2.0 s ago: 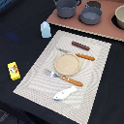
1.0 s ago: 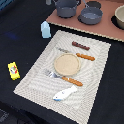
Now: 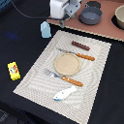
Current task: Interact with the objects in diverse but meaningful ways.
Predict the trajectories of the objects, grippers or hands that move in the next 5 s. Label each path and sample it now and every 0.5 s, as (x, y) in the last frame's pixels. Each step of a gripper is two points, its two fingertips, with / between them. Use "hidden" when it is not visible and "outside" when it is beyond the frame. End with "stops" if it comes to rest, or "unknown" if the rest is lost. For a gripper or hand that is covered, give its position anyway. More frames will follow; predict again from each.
brown toy sausage: (81, 46) (81, 46) (81, 46) (81, 46) (81, 46) (81, 46) (81, 46) (83, 47) (87, 45) (88, 42) (77, 51)
gripper: (64, 24)/(72, 16) (68, 35)/(76, 26) (70, 44)/(77, 36) (70, 47)/(78, 38) (70, 47)/(78, 38) (72, 46)/(78, 39) (77, 44)/(79, 42) (77, 44)/(79, 43) (83, 40)/(85, 38) (82, 33)/(85, 32) (70, 44)/(73, 42)

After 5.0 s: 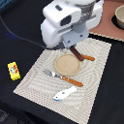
brown toy sausage: (76, 52) (59, 69) (45, 84) (39, 90) (40, 93) (43, 94) (45, 92) (46, 91) stops
gripper: (69, 45)/(72, 43) (53, 59)/(57, 58) (38, 74)/(42, 73) (34, 80)/(38, 78) (36, 83)/(40, 82) (36, 87)/(39, 85) (34, 86)/(48, 80) (38, 85)/(57, 77) (42, 83)/(61, 74) (48, 84)/(61, 69) (51, 85)/(61, 68)

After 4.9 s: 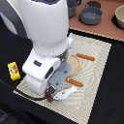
gripper: (50, 85)/(62, 68) (55, 86)/(57, 67) (58, 85)/(57, 66) (64, 85)/(61, 67) (70, 93)/(67, 74) (67, 98)/(63, 79) (62, 100)/(59, 82) (61, 101)/(58, 83) (60, 98)/(59, 89) (60, 100)/(59, 93) (67, 90)/(66, 82)

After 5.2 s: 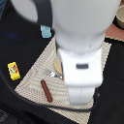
white and blue toy fish: hidden (88, 56) (93, 48) (93, 43) (90, 40) (88, 38) (88, 35) (87, 34) (85, 34) (81, 36) (77, 39)
gripper: (72, 80)/(71, 72) (85, 62)/(83, 54) (92, 52)/(90, 45) (92, 47)/(90, 41) (89, 44)/(87, 38) (88, 42)/(85, 36) (87, 39)/(85, 34) (87, 37)/(84, 32) (84, 38)/(82, 33) (80, 40)/(78, 36) (76, 43)/(74, 39)

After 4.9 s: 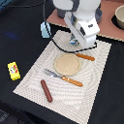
white and blue toy fish: (77, 39) (78, 41) (78, 42) stops
gripper: (77, 42)/(74, 39) (77, 44)/(74, 41) (86, 40)/(79, 30) (90, 21)/(87, 11) (94, 4)/outside outside (86, 5)/outside (83, 8)/(96, 2) (81, 14)/(93, 9) (78, 18)/(89, 13) (75, 20)/(86, 15)

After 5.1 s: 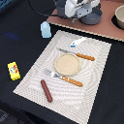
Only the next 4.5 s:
shallow gray saucepan: (91, 15) (91, 15) (98, 11) (104, 7) (108, 4) (104, 6) (99, 8) (97, 10) (95, 12) (91, 17)
gripper: (75, 20)/(86, 15) (76, 19)/(83, 16) (82, 17)/(82, 17) (94, 8)/(94, 8) (96, 2)/(97, 2) (91, 3)/(91, 3) (86, 4)/(86, 4) (83, 8)/(83, 8) (81, 12)/(81, 12) (76, 17)/(77, 17)

